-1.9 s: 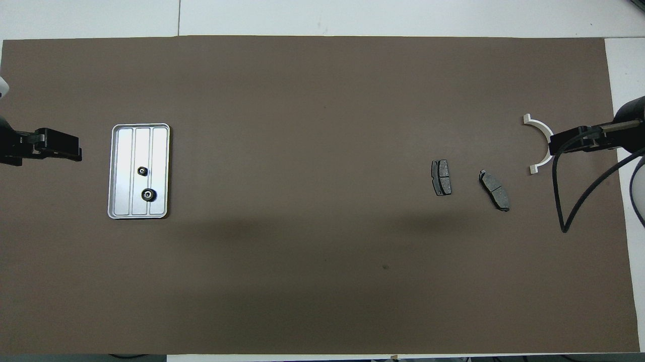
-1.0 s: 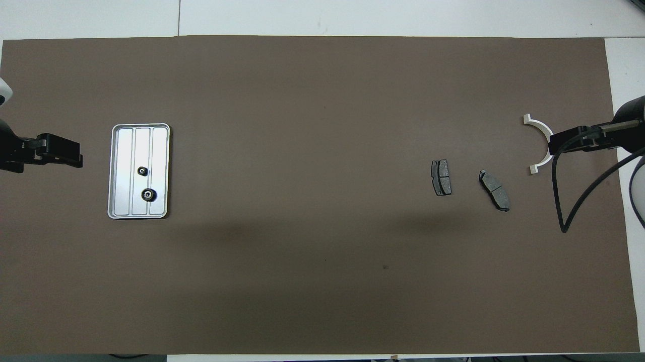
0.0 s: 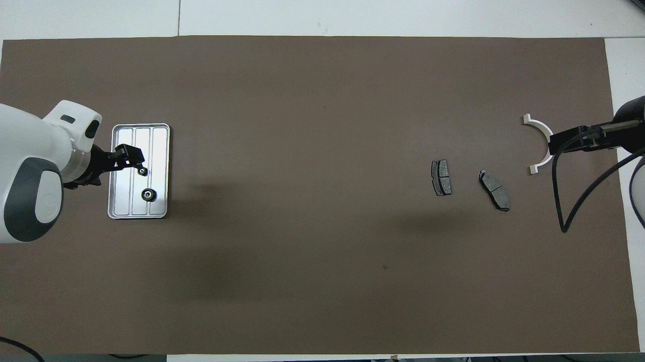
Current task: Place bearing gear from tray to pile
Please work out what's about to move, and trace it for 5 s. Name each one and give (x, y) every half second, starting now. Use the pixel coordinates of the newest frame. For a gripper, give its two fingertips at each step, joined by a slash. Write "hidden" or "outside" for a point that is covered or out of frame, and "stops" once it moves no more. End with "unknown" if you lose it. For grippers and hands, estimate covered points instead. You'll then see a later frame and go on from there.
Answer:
larger black bearing gear: (148, 194) (148, 194) (148, 194) (148, 194) (148, 194) (148, 194) (153, 188) (172, 164) hidden hidden hidden
robot's left gripper: (137, 163)/(98, 178) (146, 179)/(116, 191) (155, 185)/(127, 195) (155, 187)/(130, 195) (156, 187)/(131, 195) (156, 190)/(135, 197) (153, 190)/(140, 194) (192, 161)/(179, 167) (276, 151)/(265, 159) (291, 149)/(281, 157) (291, 154)/(281, 162)

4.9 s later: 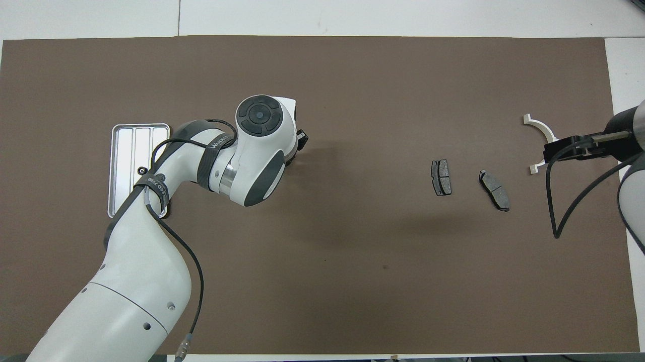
robot's left gripper: (291, 153)/(281, 161) (294, 151)/(276, 165) (260, 147)/(227, 164) (179, 162)/(140, 171) (149, 162)/(118, 168) (144, 163)/(125, 167) (147, 164)/(128, 167) (148, 166)/(129, 170) (150, 167)/(131, 171) (146, 168)/(138, 170) (145, 168)/(137, 170)
robot's right gripper: (601, 151)/(548, 156) (601, 151)/(548, 156) (601, 151)/(548, 157) (579, 127)/(528, 133) (419, 121)/(374, 125) (333, 157)/(293, 157) (315, 155)/(277, 154) (325, 151)/(289, 148) (317, 161)/(282, 159) (309, 162)/(274, 161) (305, 166)/(271, 166)

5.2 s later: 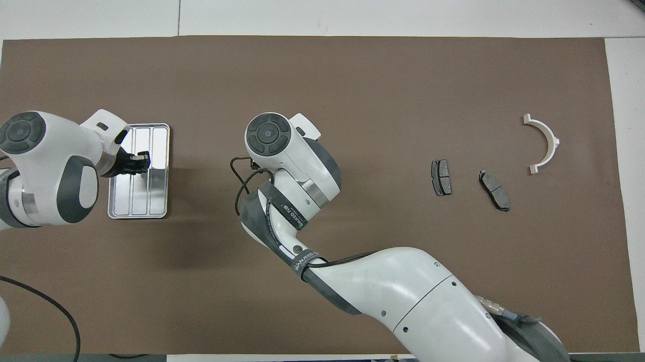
smaller black bearing gear: (142, 167) (134, 159) (136, 158) (166, 151) (238, 153) hidden hidden (296, 161) stops
robot's left gripper: (143, 166)/(134, 168) (133, 161)/(124, 163) (133, 161)/(124, 163) (162, 153)/(153, 156) (249, 161)/(241, 165) (302, 153)/(295, 158) (301, 156)/(294, 161) (300, 151)/(276, 167) (244, 119)/(210, 146) (121, 128)/(73, 155) (86, 150)/(31, 171)
robot's right gripper: (304, 167)/(270, 166) (303, 166)/(269, 165) (291, 164)/(278, 164) (302, 148)/(290, 147) (377, 95)/(364, 96) (485, 82)/(471, 85) (506, 103)/(494, 106) (502, 119)/(490, 123) (503, 126)/(492, 130) (499, 130)/(488, 133) (507, 126)/(479, 134)

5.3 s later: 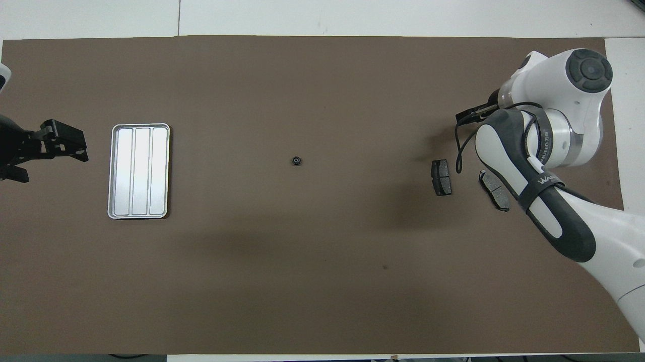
robot's left gripper: (81, 155)/(25, 175) (75, 158)/(18, 174) (78, 157)/(21, 172) (91, 151)/(38, 165) stops
robot's right gripper: (497, 111)/(463, 120) (416, 119)/(377, 124) (337, 142)/(302, 144) (312, 152)/(280, 154) (305, 153)/(276, 155) (305, 154)/(281, 156) (306, 155)/(281, 156) (295, 157)/(286, 157) (313, 149)/(304, 150) (389, 105)/(380, 107) (449, 109)/(441, 112)

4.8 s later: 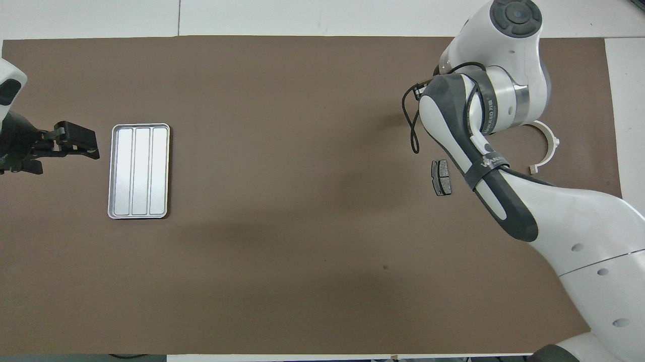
robot's right gripper: (437, 97)/(428, 99) (455, 123)/(447, 126) (473, 130)/(466, 134) (468, 131)/(460, 134) (472, 130)/(451, 137) (487, 109)/(450, 119) (554, 108)/(506, 115) (638, 142)/(580, 144) (636, 174)/(578, 176) (610, 162)/(555, 164) (615, 161)/(559, 162)

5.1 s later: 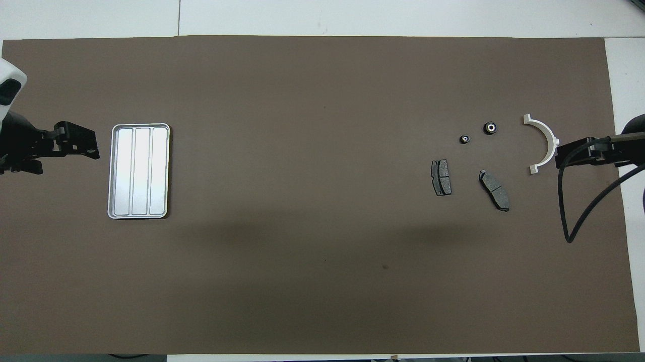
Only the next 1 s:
robot's right gripper: (616, 160)/(560, 162) (628, 157)/(570, 159) (634, 156)/(576, 157)

